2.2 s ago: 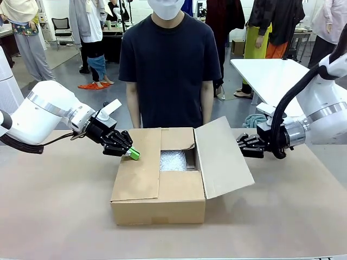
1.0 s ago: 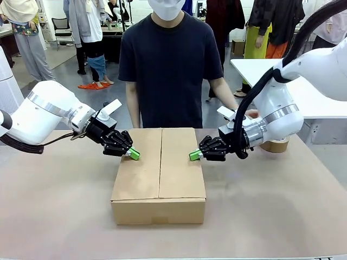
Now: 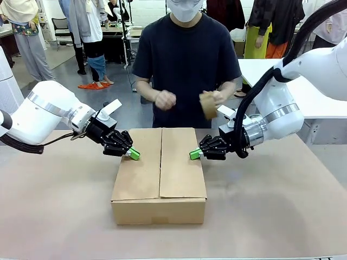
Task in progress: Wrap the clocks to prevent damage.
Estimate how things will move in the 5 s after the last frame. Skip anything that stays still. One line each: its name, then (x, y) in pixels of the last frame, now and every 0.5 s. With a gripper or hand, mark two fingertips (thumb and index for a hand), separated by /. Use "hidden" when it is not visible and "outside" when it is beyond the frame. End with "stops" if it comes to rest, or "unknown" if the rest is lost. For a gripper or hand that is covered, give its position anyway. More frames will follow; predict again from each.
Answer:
brown tape roll: (208, 105) (180, 100) (168, 104) (162, 129) (159, 130) (158, 131) (161, 131) (160, 133) (159, 134) (159, 132) (159, 122)
hand on the left: (174, 97)/(175, 102) (175, 86)/(173, 87) (168, 88)/(167, 96) (159, 106)/(159, 111) (155, 145)/(154, 152) (154, 181)/(152, 190) (158, 195)/(156, 206) (159, 198)/(157, 210) (164, 198)/(164, 208) (178, 191)/(167, 210) (181, 188)/(168, 213)
hand on the right: (208, 94)/(206, 98) (183, 88)/(181, 95) (172, 90)/(171, 96) (166, 107)/(165, 118) (160, 110)/(163, 120) (158, 114)/(164, 123) (161, 118)/(170, 128) (160, 121)/(169, 130) (159, 121)/(169, 131) (155, 117)/(163, 125) (155, 108)/(155, 116)

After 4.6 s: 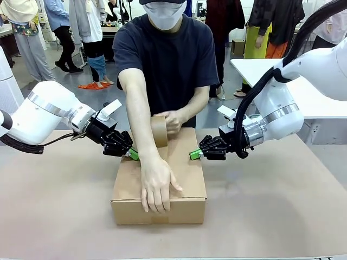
brown tape roll: (158, 132) (159, 120) (160, 110) (159, 110) (160, 117) (160, 122) (160, 124) (161, 126) (174, 120) (222, 118) (249, 129)
hand on the left: (182, 190)/(168, 210) (181, 188)/(168, 214) (181, 188)/(167, 210) (181, 187)/(167, 210) (181, 187)/(167, 211) (180, 185)/(165, 211) (174, 160)/(164, 177) (168, 127)/(171, 136) (167, 128)/(173, 135) (166, 129)/(173, 135) outside
hand on the right: (154, 116)/(162, 123) (156, 105)/(154, 114) (158, 99)/(151, 105) (158, 99)/(151, 104) (160, 109)/(153, 111) (159, 114)/(152, 116) (159, 118)/(154, 120) (159, 120)/(161, 126) (172, 116)/(168, 116) (210, 110)/(216, 115) outside

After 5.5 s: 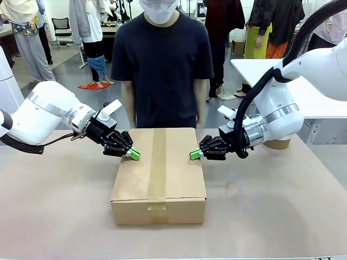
cardboard box: (159, 177) (159, 177) (159, 177) (159, 176) (156, 155) (183, 125) (229, 94) (254, 82) (278, 81) (296, 84) (303, 86)
hand on the left: outside outside (124, 129)/(122, 138) (127, 129)/(123, 141) (134, 114)/(128, 128) (152, 96)/(150, 108) (194, 81)/(201, 91) (226, 77)/(238, 84) (257, 77)/(266, 83) (274, 79)/(282, 87) (283, 83)/(290, 91)
hand on the right: outside outside (196, 122)/(203, 137) (193, 124)/(200, 140) (189, 115)/(196, 130) (199, 95)/(206, 106) (215, 75)/(223, 76) (226, 66)/(232, 69) (245, 65)/(249, 69) (265, 67)/(268, 71) (270, 72)/(275, 75)
robot's left gripper: (139, 158)/(139, 158) (115, 127)/(115, 127) (63, 112)/(63, 112) (61, 114)/(61, 114) (62, 114)/(62, 113) (62, 113)/(62, 113) (53, 117)/(67, 108) (52, 115)/(67, 106) (43, 117)/(66, 104) (41, 117)/(66, 105) (41, 119)/(64, 105)
robot's right gripper: (190, 156)/(190, 156) (197, 138)/(197, 138) (233, 116)/(233, 116) (236, 115)/(236, 115) (236, 115)/(236, 115) (236, 115)/(236, 115) (238, 109)/(240, 118) (244, 105)/(249, 119) (245, 109)/(250, 122) stops

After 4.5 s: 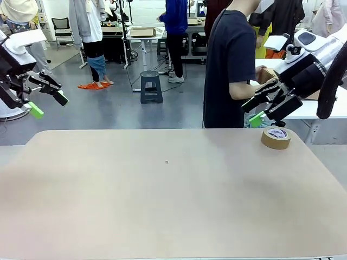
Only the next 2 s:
cardboard box: (296, 84) (303, 86) stops
hand on the left: (274, 79)/(282, 87) (283, 83)/(290, 91) (284, 83)/(291, 92) stops
hand on the right: (265, 67)/(268, 71) (270, 72)/(275, 75) stops
robot's left gripper: (41, 117)/(66, 105) (41, 119)/(64, 105) (23, 88)/(43, 77) (13, 95)/(27, 83) (22, 94)/(26, 79)
robot's right gripper: (244, 111)/(250, 124) (244, 110)/(250, 124) (277, 79)/(280, 90) (292, 94)/(293, 104) (292, 85)/(287, 96)

